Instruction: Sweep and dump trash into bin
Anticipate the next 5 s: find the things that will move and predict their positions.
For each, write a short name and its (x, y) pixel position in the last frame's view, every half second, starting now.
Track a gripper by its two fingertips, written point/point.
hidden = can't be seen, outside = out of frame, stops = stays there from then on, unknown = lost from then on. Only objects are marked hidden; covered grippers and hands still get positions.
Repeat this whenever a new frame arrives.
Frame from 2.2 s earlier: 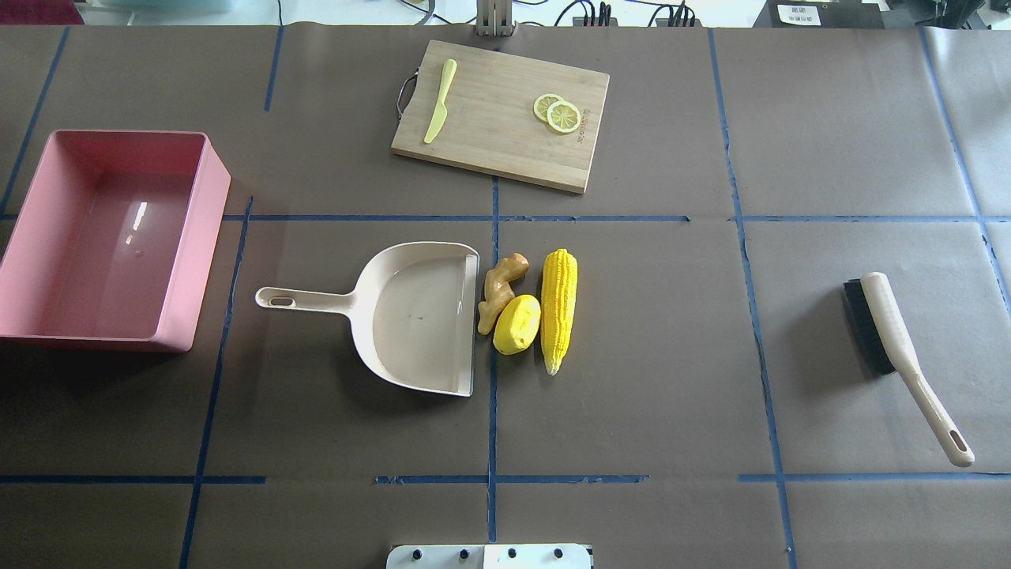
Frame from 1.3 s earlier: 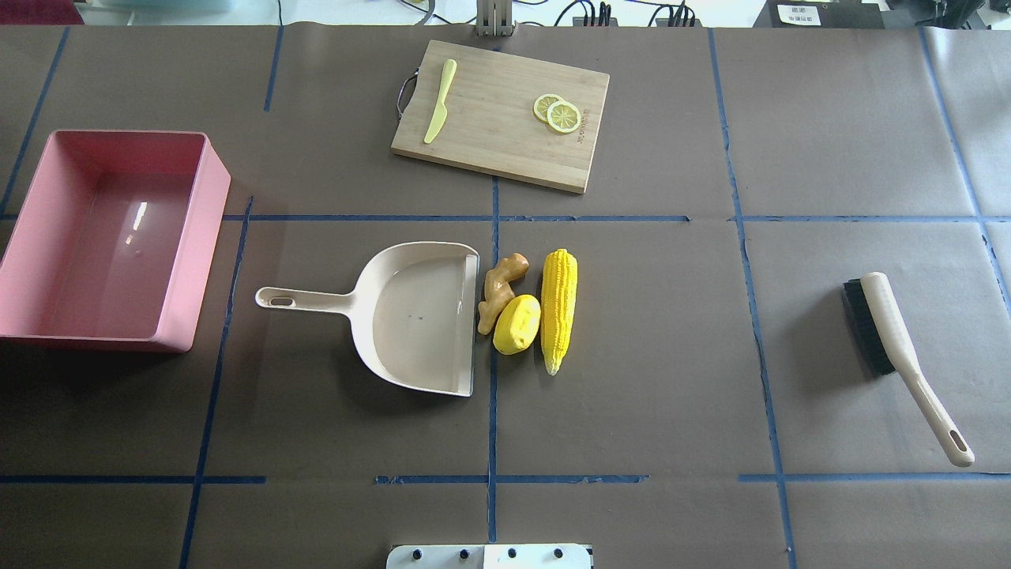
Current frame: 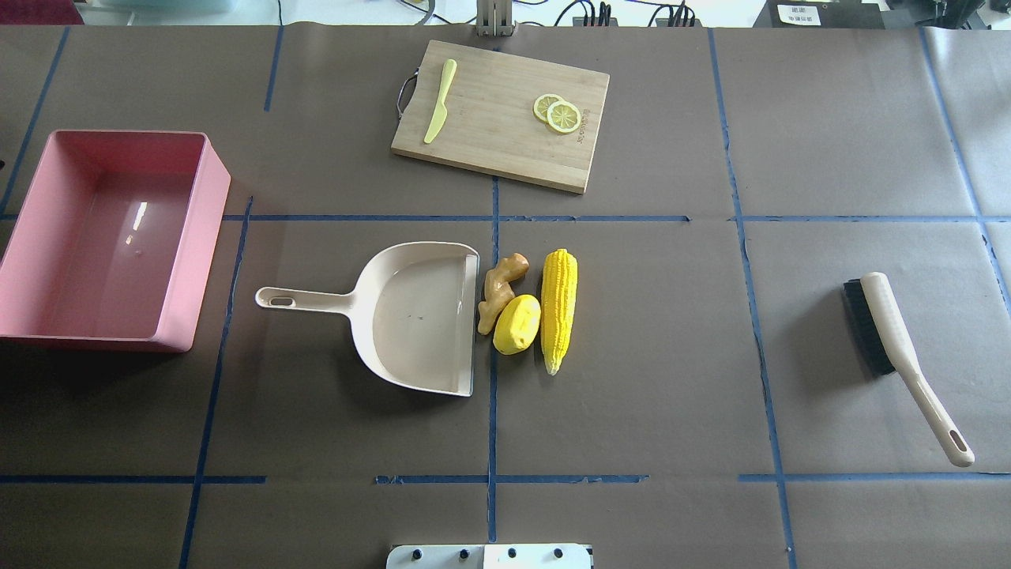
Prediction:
beige hand brush with black bristles: (897, 351) (897, 351) (897, 351) (897, 351) (897, 351) (897, 351) (897, 350) (899, 342) (901, 335) (890, 325) (866, 313)
robot's left gripper: outside (26, 142)/(68, 183) (55, 146)/(94, 189) (72, 152)/(110, 196) (75, 153)/(113, 197) (77, 151)/(114, 195) (78, 150)/(115, 194) (79, 148)/(116, 193) (139, 160)/(166, 211) (200, 186)/(205, 246) (270, 238)/(263, 299)
robot's right gripper: outside outside (980, 317)/outside (927, 362)/(992, 366) (896, 387)/(957, 387) (889, 401)/(946, 401) (895, 405)/(937, 405) (906, 406)/(923, 406) (900, 396)/(917, 395) (889, 385)/(906, 384) (864, 372)/(881, 372)

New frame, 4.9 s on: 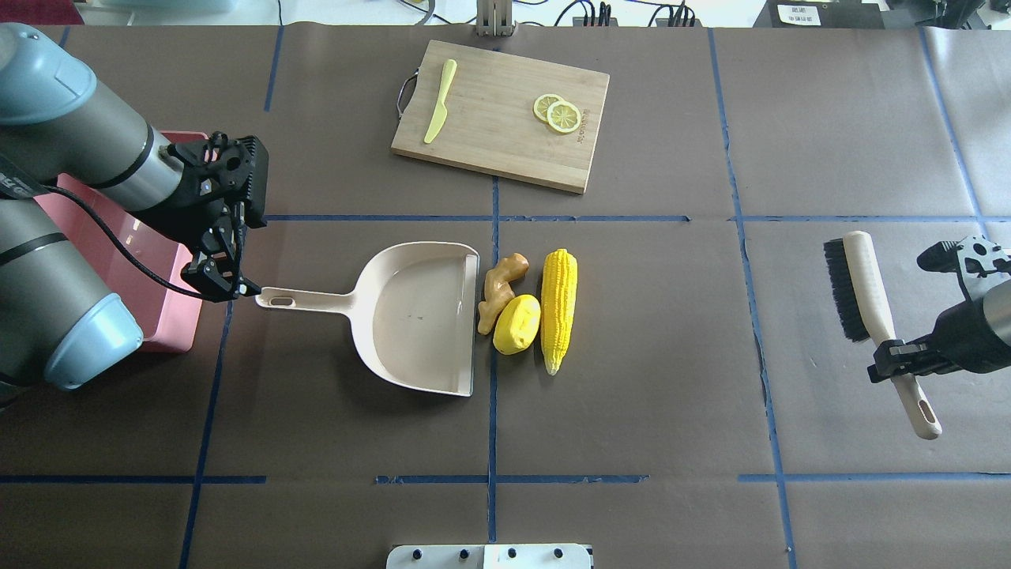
beige hand brush with black bristles: (874, 316) (837, 302) (821, 298) (816, 298) (806, 299) (791, 300) (776, 301) (754, 307) (717, 326) (676, 337) (640, 336)
robot's left gripper: (259, 228)/(253, 289) (299, 258)/(290, 318) (308, 250)/(300, 308) (319, 272)/(309, 329) (320, 282)/(311, 338) (320, 289)/(312, 342) (310, 295)/(306, 327) (303, 302)/(300, 321) (304, 296)/(302, 316) stops
robot's right gripper: (871, 376)/(888, 376) (833, 361)/(850, 361) (814, 355)/(832, 355) (811, 354)/(829, 354) (807, 360)/(825, 359) (793, 363)/(811, 362) (773, 358)/(791, 357) (755, 364)/(773, 363) (717, 386)/(735, 385) (666, 398)/(686, 396) (635, 394)/(654, 392)

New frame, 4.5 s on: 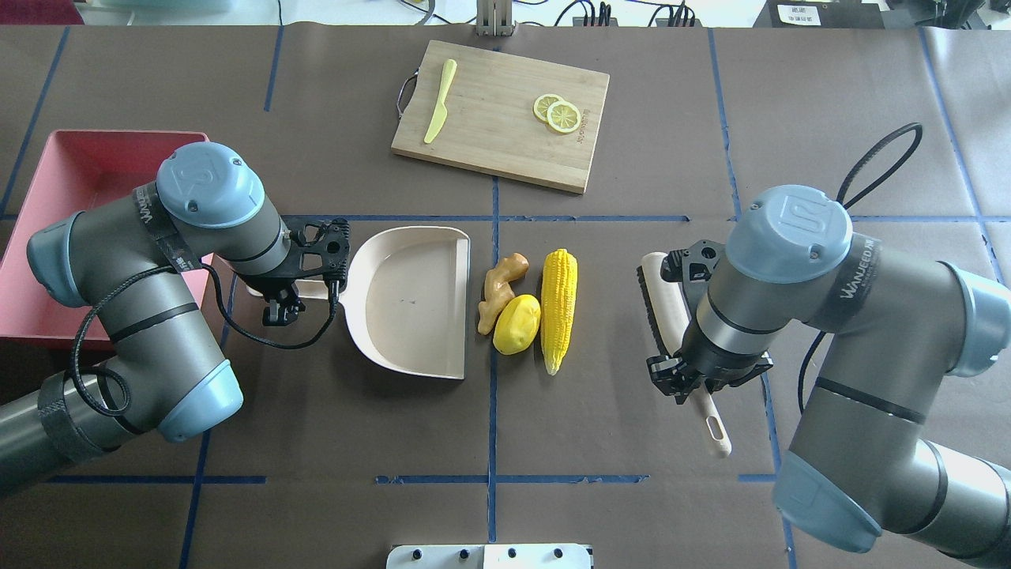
beige dustpan: (393, 300) (396, 300) (399, 301) (401, 302) (403, 301) (405, 300) (408, 299) (410, 301) (413, 302) (421, 304) (429, 306)
beige hand brush with black bristles: (678, 337) (641, 336) (600, 339) (549, 350) (510, 348) (477, 346) (449, 342) (451, 325) (462, 305) (520, 277) (577, 249)
yellow corn cob: (558, 308) (558, 308) (549, 310) (522, 316) (483, 317) hidden hidden hidden (424, 312) (436, 314) (448, 317)
yellow lemon-shaped produce: (517, 324) (517, 324) (510, 331) (490, 352) (458, 350) (428, 345) (401, 339) (395, 335) (392, 332) (401, 332) (411, 332)
brown ginger root: (501, 289) (501, 289) (498, 288) (489, 283) (430, 283) (403, 283) (387, 283) (388, 280) (390, 278) (399, 279) (408, 280)
robot's left gripper: (301, 289)/(299, 309) (304, 289)/(301, 310) (307, 291)/(304, 311) (308, 294)/(306, 314) (308, 291)/(306, 311) (312, 288)/(310, 308) (312, 288)/(310, 308) (311, 289)/(309, 309) (316, 301)/(314, 321) (323, 316)/(322, 336) (336, 312)/(335, 332)
robot's right gripper: (668, 398)/(687, 396) (637, 394)/(655, 392) (598, 395)/(615, 393) (556, 409)/(573, 407) (510, 410)/(528, 408) (481, 409)/(499, 407) (448, 404)/(466, 403) (438, 397)/(457, 396) (460, 373)/(478, 373) (475, 353)/(494, 353) (548, 316)/(568, 318)

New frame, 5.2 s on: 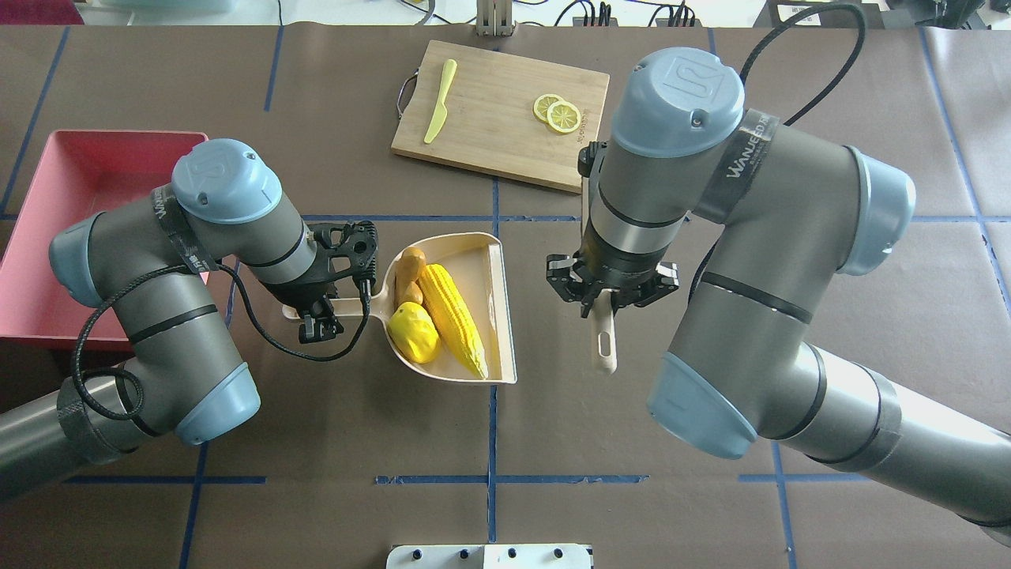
beige dustpan: (431, 307) (437, 285) (395, 221) (328, 169) (228, 149) (121, 162) (81, 171) (51, 175) (20, 180) stops
beige hand brush with black bristles: (597, 239) (685, 247) (743, 256) (796, 252) (848, 242) (885, 256) (893, 262) stops
yellow corn cob: (452, 318) (456, 297) (421, 228) (360, 174) (266, 153) (173, 166) (151, 170) (159, 160) (166, 149) (164, 153) (156, 164)
yellow lemon-shaped produce: (414, 332) (414, 311) (368, 249) (299, 199) (201, 181) (104, 194) (72, 203) (53, 209) (34, 216) (59, 222) (112, 228)
brown ginger root: (411, 280) (409, 257) (368, 192) (304, 139) (210, 119) (117, 135) (80, 145) (48, 148) (16, 151) (33, 176) (82, 216)
robot's left gripper: (338, 312)/(337, 332) (340, 299)/(340, 319) (302, 242)/(302, 263) (220, 191)/(221, 213) (108, 163)/(108, 186) outside outside outside outside outside outside
robot's right gripper: (582, 311)/(602, 312) (669, 312)/(690, 313) (738, 332)/(760, 332) (787, 322)/(809, 320) (855, 306)/(876, 302) (896, 323)/(916, 319) (902, 329)/(923, 326) stops

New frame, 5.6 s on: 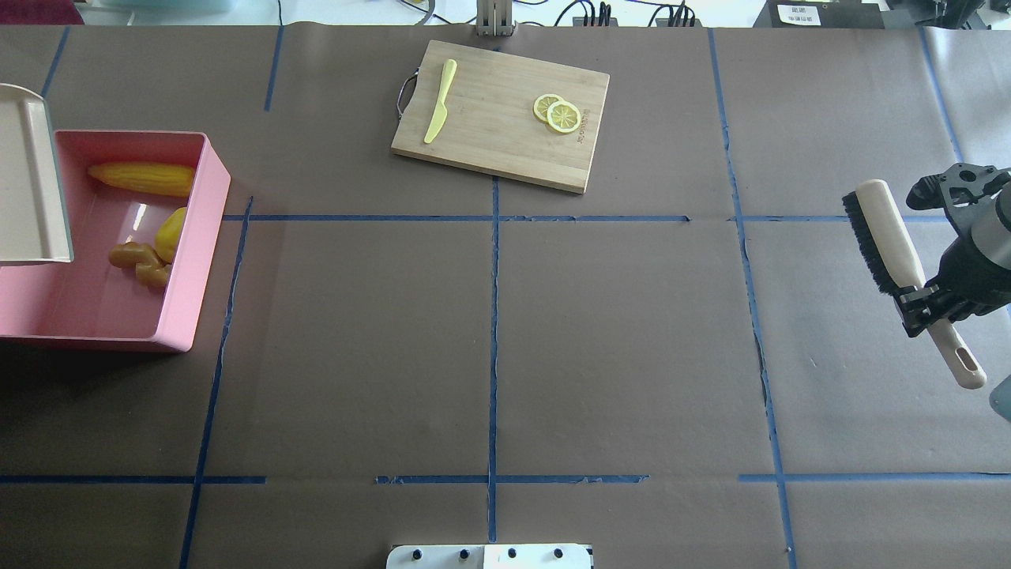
beige dustpan: (16, 175) (29, 157) (69, 150) (205, 196) (252, 220) (288, 242) (324, 264) (356, 282) (387, 297) (394, 304) (398, 310)
beige hand brush with black bristles: (902, 266) (912, 276) (920, 297) (920, 323) (916, 324) (906, 326) (894, 328) stops
robot's left gripper: outside outside outside (93, 204)/(92, 227) (135, 222)/(134, 244) (180, 241)/(178, 263) (219, 248)/(217, 270) (268, 269)/(265, 289) (300, 278)/(296, 299) (310, 282)/(307, 302) (318, 295)/(315, 315)
robot's right gripper: (910, 332)/(931, 329) (922, 342)/(943, 339) (923, 366)/(941, 364) (920, 383)/(937, 383) (914, 381)/(931, 381) (899, 374)/(932, 375) (889, 365)/(947, 366) (913, 327)/(974, 331) (927, 306)/(989, 311) stops

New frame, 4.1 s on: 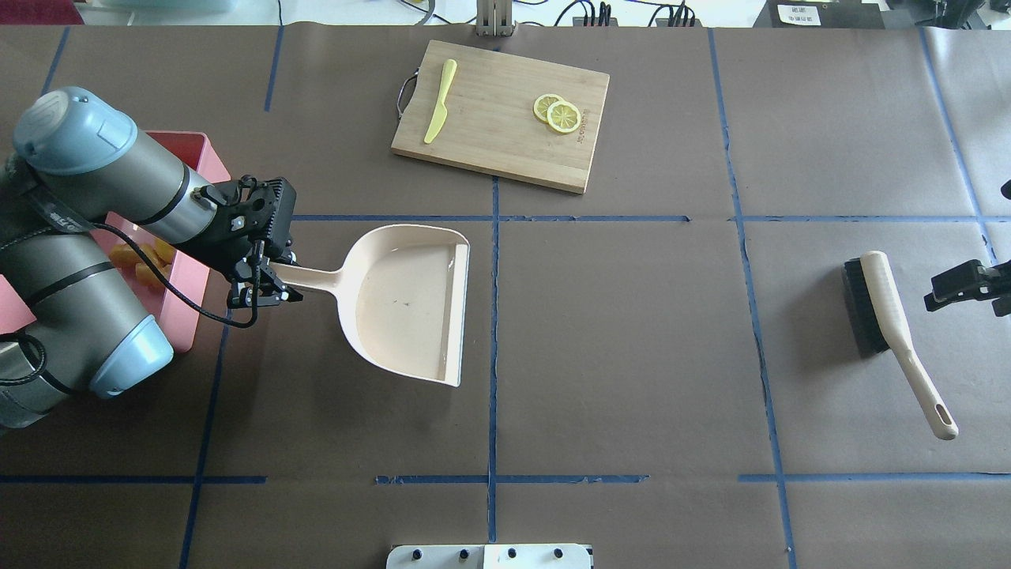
beige dustpan: (390, 299) (394, 305) (398, 311) (402, 317) stops
robot's left gripper: (302, 279)/(298, 299) (311, 283)/(308, 303) (319, 296)/(315, 316) (318, 300)/(314, 321) (303, 286)/(296, 339) (299, 287)/(292, 344) (236, 269)/(236, 329) (89, 217)/(109, 275) outside outside outside
robot's right gripper: (927, 306)/(990, 310) (928, 303)/(991, 308) (929, 304)/(993, 309) (930, 304)/(993, 309) (930, 304)/(993, 309) (930, 303)/(993, 308) (932, 299)/(996, 304) (943, 289)/(1007, 296) (971, 250)/outside outside outside

